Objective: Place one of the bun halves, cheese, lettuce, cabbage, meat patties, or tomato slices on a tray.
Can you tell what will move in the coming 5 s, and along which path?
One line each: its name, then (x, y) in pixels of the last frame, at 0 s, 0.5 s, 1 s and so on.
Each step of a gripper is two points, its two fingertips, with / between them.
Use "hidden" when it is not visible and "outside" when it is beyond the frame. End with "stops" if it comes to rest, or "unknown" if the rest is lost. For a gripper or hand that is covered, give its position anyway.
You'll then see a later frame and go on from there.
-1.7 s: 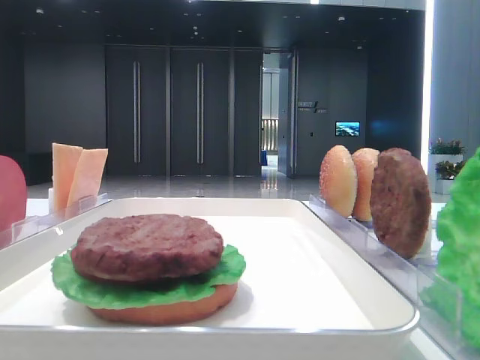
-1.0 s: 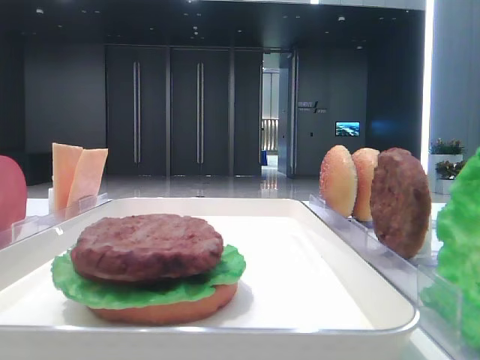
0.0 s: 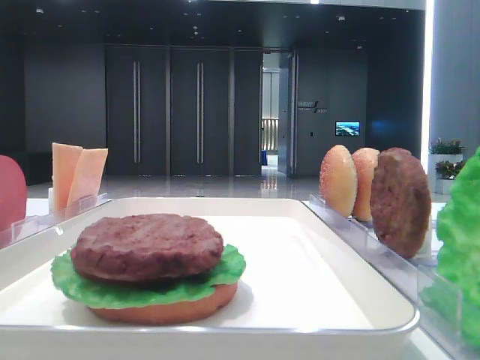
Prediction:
robot's left gripper: outside outside outside outside/(30, 43) (13, 56)/(56, 56) (73, 85)/(114, 84) (83, 105)/(123, 105) (87, 134)/(127, 135) (90, 160)/(131, 161) (92, 171)/(128, 172) (102, 172)/(111, 172)

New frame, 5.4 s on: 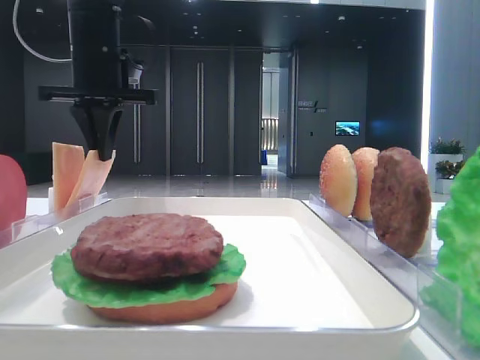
orange cheese slice: (89, 182) (107, 148) (83, 133) (84, 93) (105, 63) (129, 59) (144, 97) (156, 129) (180, 146) (167, 165) (154, 179)
robot's left gripper: (104, 167)/(105, 167) (113, 130)/(114, 130) (88, 116)/(89, 116) (89, 81)/(91, 81) (96, 7)/(98, 6) (131, 23)/(133, 21) (135, 74)/(137, 71) (148, 99)/(150, 97) (175, 112)/(177, 109) (161, 131)/(163, 128) (153, 141)/(155, 139)

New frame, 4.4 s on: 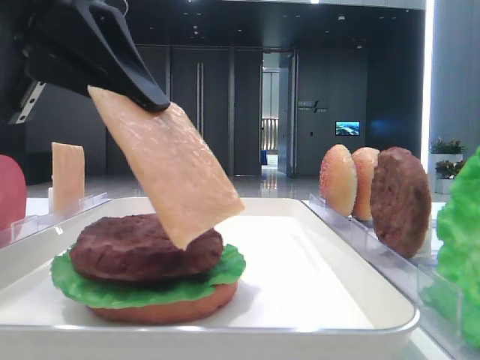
orange cheese slice: (168, 164) (156, 177) (144, 191) (132, 205) (130, 211) (128, 217) (131, 230) stops
robot's left gripper: (163, 128)/(165, 126) (153, 140)/(155, 138) (145, 156)/(146, 154) (120, 180)/(122, 178) (123, 183)/(125, 181) (106, 198)/(140, 168) (42, 163)/(99, 126) outside/(6, 65) outside outside outside

